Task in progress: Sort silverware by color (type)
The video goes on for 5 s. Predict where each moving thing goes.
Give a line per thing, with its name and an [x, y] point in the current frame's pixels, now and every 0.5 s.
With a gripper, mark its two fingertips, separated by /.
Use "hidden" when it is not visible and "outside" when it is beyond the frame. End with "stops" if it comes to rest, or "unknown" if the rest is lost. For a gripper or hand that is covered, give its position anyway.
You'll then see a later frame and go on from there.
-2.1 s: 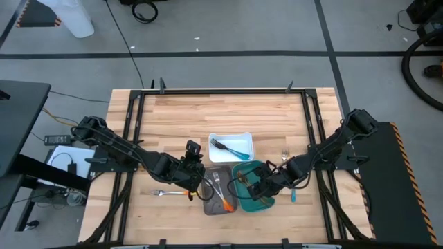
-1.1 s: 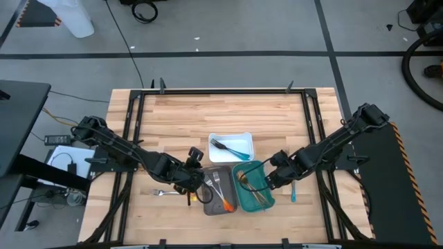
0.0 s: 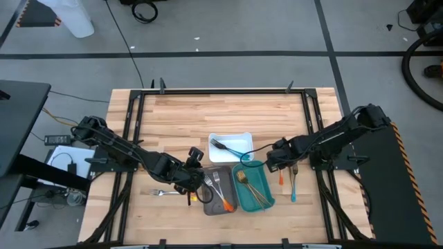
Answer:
orange-handled fork: [282, 167] [281, 167] [276, 159] [269, 150] [262, 142] [252, 146] [246, 155] [241, 163] [231, 173] [222, 181] [220, 185]
robot's left gripper: [202, 167]/[200, 171] [202, 167]/[200, 171] [198, 167]/[197, 172] [195, 177]/[193, 182] [190, 188]/[188, 193] [185, 189]/[183, 195] [185, 192]/[183, 197] [186, 191]/[184, 196] [186, 191]/[184, 196] [186, 187]/[184, 192] [183, 183]/[181, 188]
robot's right gripper: [280, 164]/[284, 163] [279, 163]/[279, 163] [275, 156]/[275, 156] [266, 146]/[266, 146] [260, 138]/[260, 138] [250, 142]/[250, 142] [244, 153]/[244, 153] [239, 161]/[239, 161] [224, 171]/[224, 171] [215, 182]/[215, 181] [213, 183]/[213, 183]

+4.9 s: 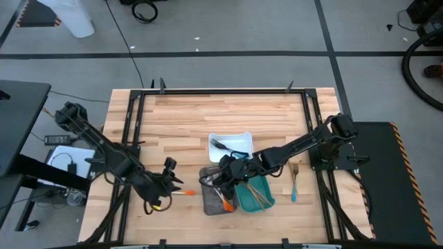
robot's right gripper: [213, 183]/[213, 183] [212, 183]/[212, 183] [209, 188]/[210, 188] [211, 190]/[211, 190] [218, 186]/[218, 186] [218, 186]/[219, 185] [218, 186]/[220, 183] [218, 186]/[220, 182] [217, 184]/[219, 181] [222, 175]/[224, 172] [242, 161]/[244, 157]

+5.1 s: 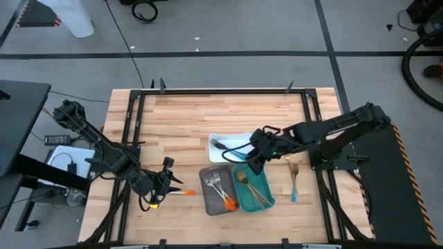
robot's left gripper: [183, 184]/[181, 189] [183, 184]/[181, 189] [183, 184]/[181, 189] [183, 184]/[181, 189] [185, 181]/[183, 186] [187, 179]/[185, 184] [190, 179]/[188, 184] [192, 174]/[190, 180] stops
robot's right gripper: [245, 159]/[248, 155] [257, 156]/[259, 152] [273, 158]/[275, 155] [282, 168]/[285, 164] [289, 175]/[292, 172] [287, 184]/[290, 182] [288, 188]/[291, 186] [293, 182]/[297, 181] [294, 182]/[298, 181] [293, 184]/[296, 183] [294, 184]/[295, 184]

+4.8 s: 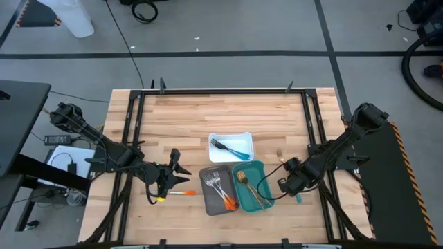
blue-handled fork: [293, 185] [290, 184] [288, 183] [286, 182] [286, 183] [285, 184] [286, 183] [288, 182] [287, 182] [287, 182] [285, 174]
robot's right gripper: [294, 184]/[295, 183] [294, 184]/[295, 184] [288, 182]/[289, 181] [286, 180]/[287, 179] [286, 182]/[287, 181] [284, 180]/[287, 179] [286, 171]/[289, 170] [286, 173]/[289, 172] [286, 177]/[291, 175] [287, 176]/[288, 175] [286, 168]/[286, 168]

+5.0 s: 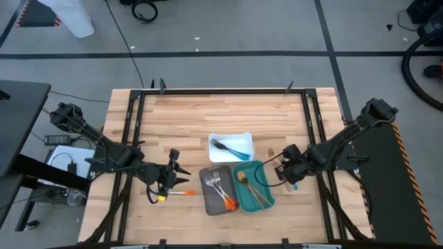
blue-handled fork: [285, 174] [276, 154] [258, 150] [240, 146] [232, 146] stops
robot's left gripper: [191, 174]/[189, 180] [188, 177]/[187, 183] [185, 187]/[182, 193] [185, 188]/[183, 193] [185, 187]/[183, 193] [185, 187]/[183, 193] [180, 191]/[179, 196] [176, 189]/[175, 194] [175, 190]/[174, 195] [169, 187]/[169, 192] [167, 191]/[167, 196]
robot's right gripper: [286, 168]/[286, 168] [274, 151]/[275, 150] [255, 136]/[255, 136] [236, 135]/[236, 135] [228, 142]/[228, 142] [228, 147]/[228, 146] [227, 147]/[229, 144] [228, 145]/[230, 142] [223, 155]/[224, 152] stops

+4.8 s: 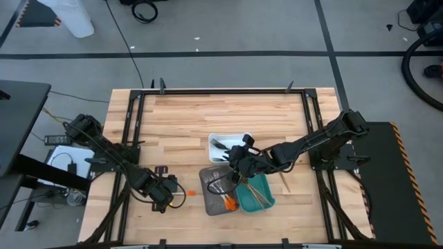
orange-handled fork: [174, 192] [174, 192] [174, 192] [177, 187] [187, 183] [198, 182] [208, 184] [216, 188] stops
robot's left gripper: [168, 189]/[168, 194] [167, 192]/[167, 197] [168, 193]/[168, 195] [170, 191]/[170, 191] [182, 175]/[182, 175] [196, 175]/[196, 175] [207, 183]/[207, 183] [218, 184]/[217, 184] [218, 183]/[218, 184] [217, 182]/[215, 185] [215, 182]/[213, 185]
robot's right gripper: [224, 156]/[225, 152] [223, 155]/[225, 152] [223, 155]/[225, 152] [224, 155]/[226, 152] [227, 162]/[228, 159] [228, 166]/[230, 162] [233, 167]/[235, 163] [236, 167]/[238, 163] [237, 168]/[239, 165] [237, 168]/[239, 165] [244, 171]/[246, 168]

